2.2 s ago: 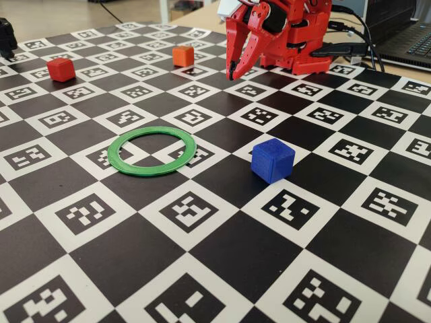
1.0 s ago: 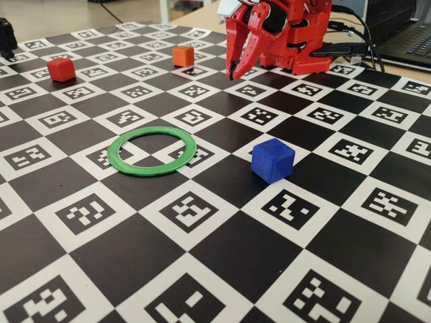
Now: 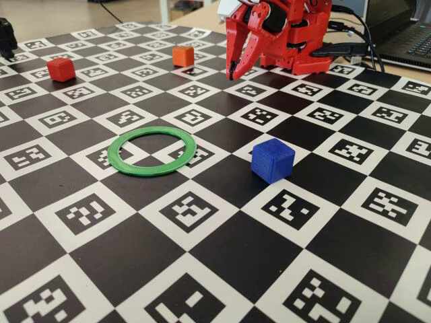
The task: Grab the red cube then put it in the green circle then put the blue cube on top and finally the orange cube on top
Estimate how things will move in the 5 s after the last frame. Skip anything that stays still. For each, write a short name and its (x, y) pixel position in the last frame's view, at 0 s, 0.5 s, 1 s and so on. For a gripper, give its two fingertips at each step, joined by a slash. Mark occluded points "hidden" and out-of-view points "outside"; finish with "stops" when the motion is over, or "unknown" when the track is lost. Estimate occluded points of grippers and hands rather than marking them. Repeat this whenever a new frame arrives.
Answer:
red robot gripper: (234, 79)/(229, 79) (234, 79)/(229, 79) (238, 70)/(233, 69) (243, 56)/(238, 55) outside outside outside (37, 51)/(78, 48) (32, 63)/(74, 60) (37, 70)/(73, 65) (44, 75)/(73, 69)

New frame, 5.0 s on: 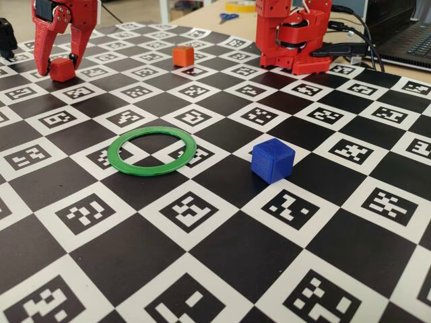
red cube: (62, 70) (68, 69) (82, 47) (120, 26) (170, 28) (191, 54) (174, 98) (163, 121) (157, 132) (154, 134) (154, 136)
red robot gripper: (44, 75)/(73, 69) (54, 75)/(79, 68) (67, 53)/(93, 47) (104, 35)/(130, 26) (153, 38)/(179, 25) (173, 65)/(201, 49) (155, 110)/(185, 91) (143, 134)/(173, 113) (138, 145)/(167, 124) (135, 147)/(164, 125) (128, 148)/(164, 125)

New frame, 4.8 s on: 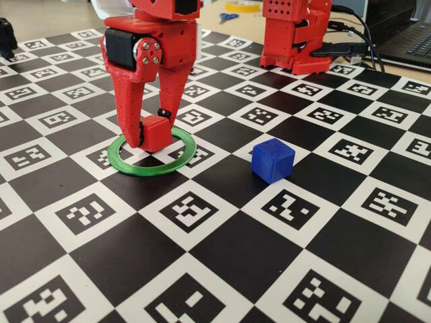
red robot gripper: (135, 147)/(164, 125) (115, 151)/(164, 125) (108, 130)/(167, 115) (130, 70)/(188, 68) (185, 26)/(232, 30) (272, 13)/(303, 18) (273, 88)/(315, 78) (259, 128)/(306, 112) (246, 168)/(296, 146) (245, 176)/(296, 155) (257, 175)/(292, 154)

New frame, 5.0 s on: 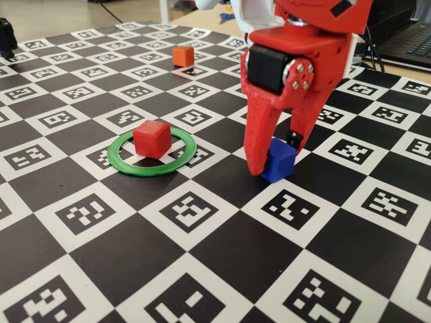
blue cube: (276, 160) (281, 156) (266, 122) (228, 84) (184, 59) (173, 65) (169, 91) (161, 107) (154, 111) stops
red robot gripper: (257, 175)/(292, 155) (262, 174)/(294, 149) (250, 140)/(277, 115) (212, 100)/(237, 77) (166, 73)/(193, 53) (155, 79)/(183, 59) (151, 106)/(178, 83) (144, 122)/(170, 100) (136, 126)/(164, 103) (136, 129)/(165, 106) (127, 132)/(167, 107)

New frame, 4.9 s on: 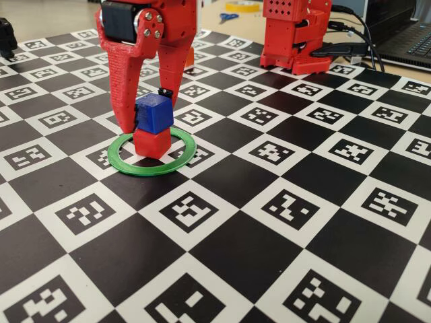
orange cube: (183, 56) (183, 56) (183, 56) (183, 56) (183, 56) (183, 56) (183, 56) (183, 56) (183, 56) (188, 41) (193, 26)
red robot gripper: (128, 132)/(166, 107) (121, 121)/(170, 101) (115, 73)/(170, 67) outside (152, 15)/(183, 13) (172, 36)/(196, 30) (174, 51)/(197, 45) (170, 62)/(193, 54) (167, 65)/(191, 55) (174, 50)/(196, 40) (182, 35)/(201, 25)

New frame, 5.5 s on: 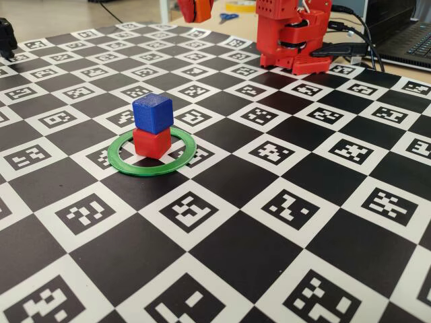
orange cube: (199, 11) (195, 10) (189, 16) (172, 50) (162, 63) (156, 71) (154, 76) (154, 81) (153, 84) (151, 85) (149, 85)
red robot gripper: (189, 21)/(207, 10) (183, 21)/(204, 6) (175, 29)/(199, 11) (156, 67)/(183, 47) (146, 80)/(174, 61) (140, 89)/(168, 69) (138, 94)/(167, 74) (137, 99)/(167, 78) (136, 92)/(171, 75) (134, 69)/(178, 59) (133, 45)/(186, 44)

